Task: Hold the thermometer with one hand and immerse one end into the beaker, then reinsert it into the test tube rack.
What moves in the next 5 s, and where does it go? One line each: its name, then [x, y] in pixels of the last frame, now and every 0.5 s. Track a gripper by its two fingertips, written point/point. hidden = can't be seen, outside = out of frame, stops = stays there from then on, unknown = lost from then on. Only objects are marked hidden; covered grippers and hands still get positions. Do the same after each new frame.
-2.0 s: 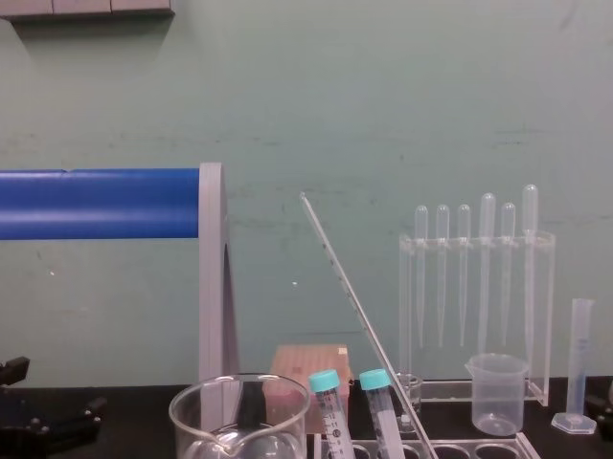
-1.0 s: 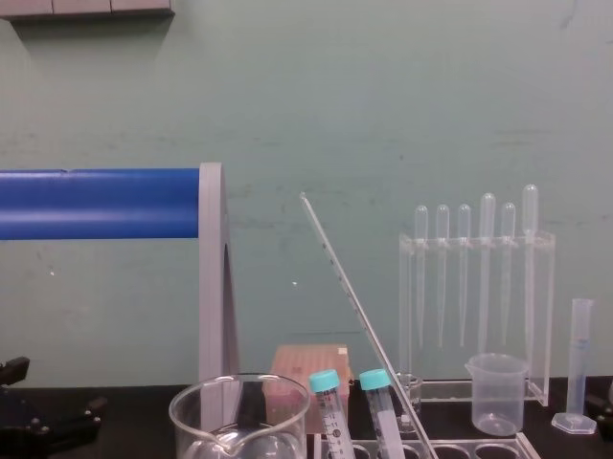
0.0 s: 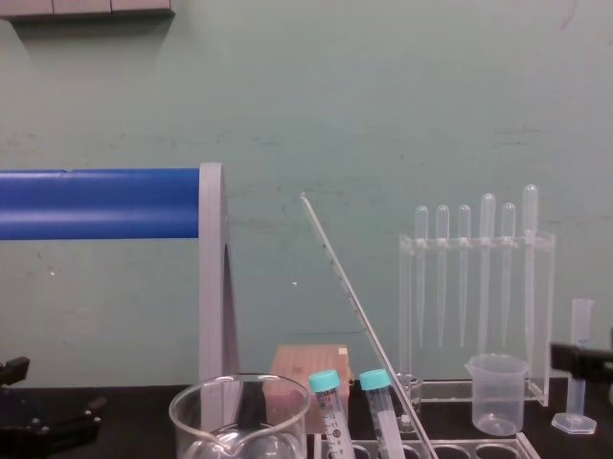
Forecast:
glass thermometer: [394, 377] [394, 377] [394, 377] [394, 377] [394, 377] [394, 377] [394, 377] [393, 376] [397, 333] [398, 212] [362, 135]
right gripper: [554, 357]/[565, 354] [413, 293]/[453, 280] [311, 293]/[366, 278] [296, 297]/[353, 280] [300, 297]/[356, 279] [303, 296]/[352, 280] [315, 292]/[342, 284] [326, 290]/[337, 286] [338, 240]/[346, 238] [359, 104]/[366, 103] [340, 17]/[347, 18]

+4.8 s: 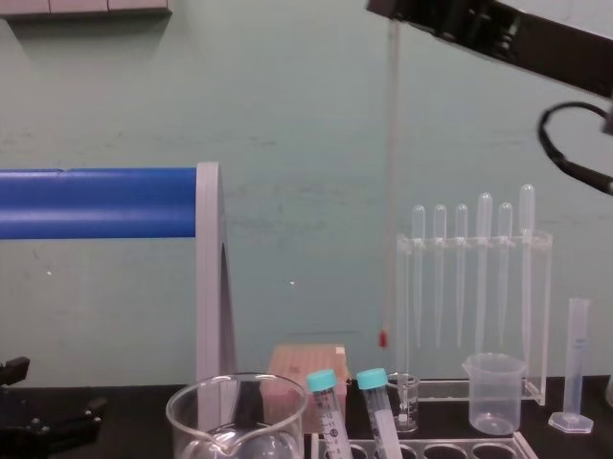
glass thermometer: [392, 120] [317, 159] [241, 198] [232, 297] [233, 331] [234, 325] [234, 321] [233, 321] [232, 324] stops
right gripper: [371, 1]/[377, 1] [293, 42]/[300, 43] [216, 82]/[223, 84] [198, 199]/[206, 198] [193, 235]/[201, 233] [197, 227]/[205, 226] [198, 223]/[205, 222] [195, 225]/[203, 223] [194, 228]/[202, 226] stops

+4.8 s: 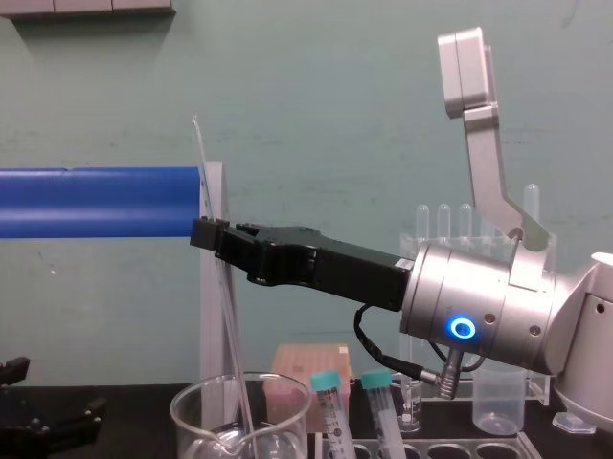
glass thermometer: [233, 328] [234, 327] [235, 325] [235, 327] [234, 329] [234, 330] [235, 332] [235, 333] [235, 332] [279, 289] [354, 218]
right gripper: [193, 231]/[201, 229] [195, 230]/[203, 228] [196, 229]/[204, 227] [196, 231]/[203, 229] [195, 234]/[203, 232] [195, 235]/[203, 233] [196, 236]/[203, 234] [196, 237]/[204, 235] [196, 236]/[203, 235] [243, 185]/[251, 184] [323, 100]/[330, 99]

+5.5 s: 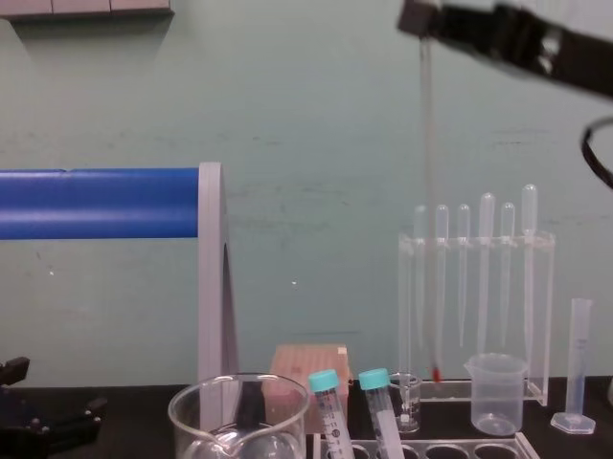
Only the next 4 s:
glass thermometer: [428, 146] [427, 209] [423, 274] [415, 332] [415, 353] [409, 360] [393, 374] stops
right gripper: [402, 14]/[410, 14] [399, 98]/[406, 98] [391, 180]/[398, 179] [373, 237]/[381, 235] [367, 257]/[375, 255] [368, 253]/[384, 249] [372, 241]/[406, 232] [505, 343]/[516, 335] [566, 425]/[553, 416]

